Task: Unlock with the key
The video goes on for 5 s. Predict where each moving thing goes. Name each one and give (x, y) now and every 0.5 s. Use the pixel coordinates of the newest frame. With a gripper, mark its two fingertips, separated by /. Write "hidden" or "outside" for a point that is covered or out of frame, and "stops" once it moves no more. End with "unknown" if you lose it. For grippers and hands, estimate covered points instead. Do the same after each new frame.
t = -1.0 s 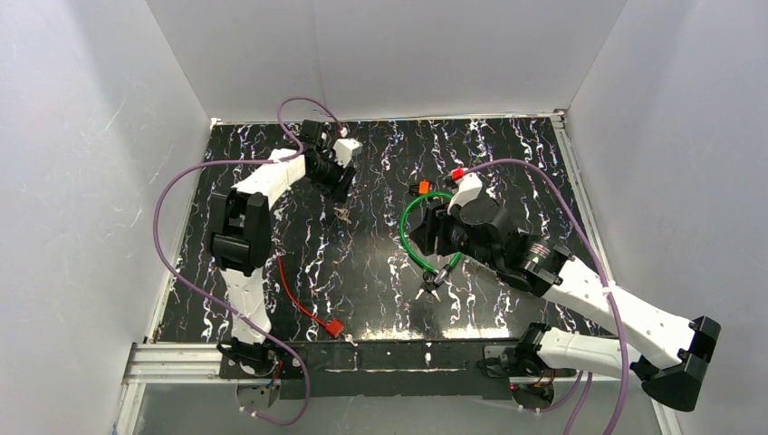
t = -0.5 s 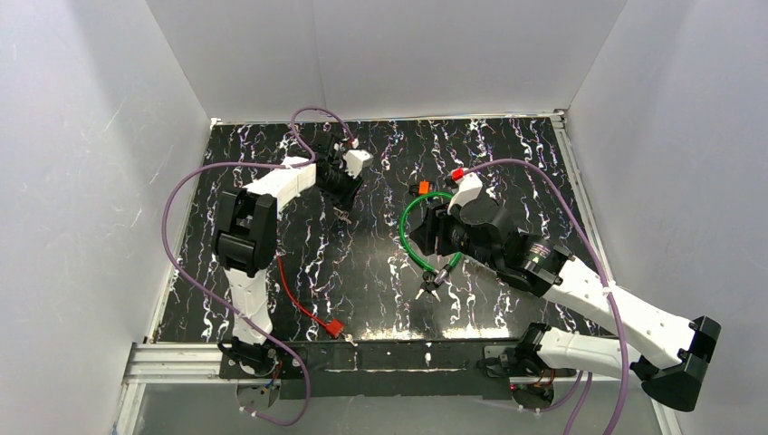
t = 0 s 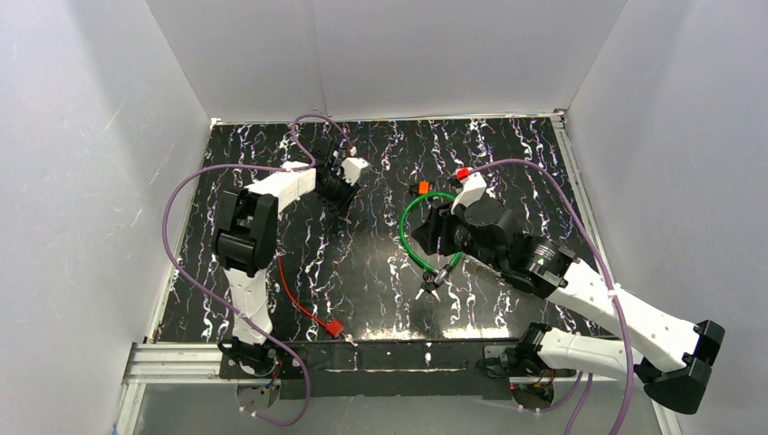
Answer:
small metal keys: (342, 215) (354, 235) (367, 256) (374, 268) (377, 272) (377, 274) (377, 275) (377, 275) (370, 270) (353, 256) hidden
left gripper: (346, 216)/(338, 213) (360, 232)/(350, 227) (374, 249)/(361, 242) (365, 211)/(343, 208) (338, 219)/(311, 221) (337, 220)/(309, 223) (336, 221)/(308, 224) (336, 221)/(308, 225) (334, 221)/(307, 226) (333, 222)/(306, 227) (327, 221)/(306, 223)
right gripper: (412, 236)/(426, 254) (414, 237)/(428, 255) (417, 238)/(431, 256) (401, 246)/(413, 261) (370, 264)/(382, 267) (372, 264)/(382, 265) (372, 265)/(382, 267) (373, 267)/(380, 268) (374, 268)/(381, 269) (375, 268)/(382, 269) (383, 264)/(390, 267)

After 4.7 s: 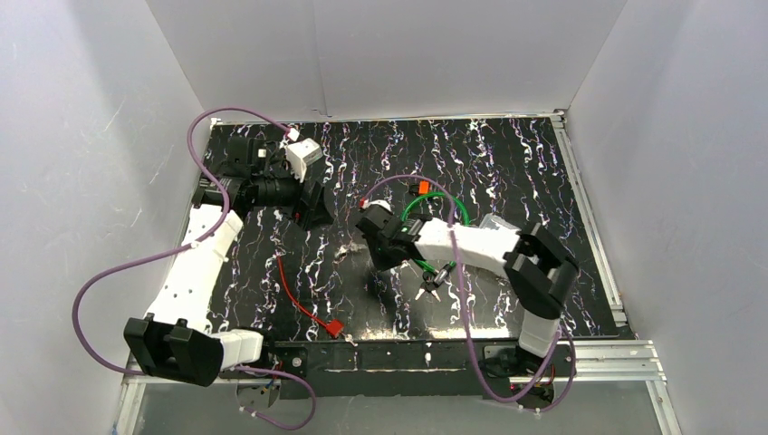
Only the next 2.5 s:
small metal keys: (346, 251) hidden hidden (302, 217) (302, 224) (302, 224)
left gripper: (332, 222)/(306, 227) (324, 221)/(306, 220) (317, 216)/(305, 211) (319, 218)/(306, 213) (319, 225)/(306, 220) (311, 217)/(296, 213)
right gripper: (376, 268)/(383, 269) (388, 262)/(396, 265) (397, 258)/(405, 263) (401, 256)/(408, 262) stops

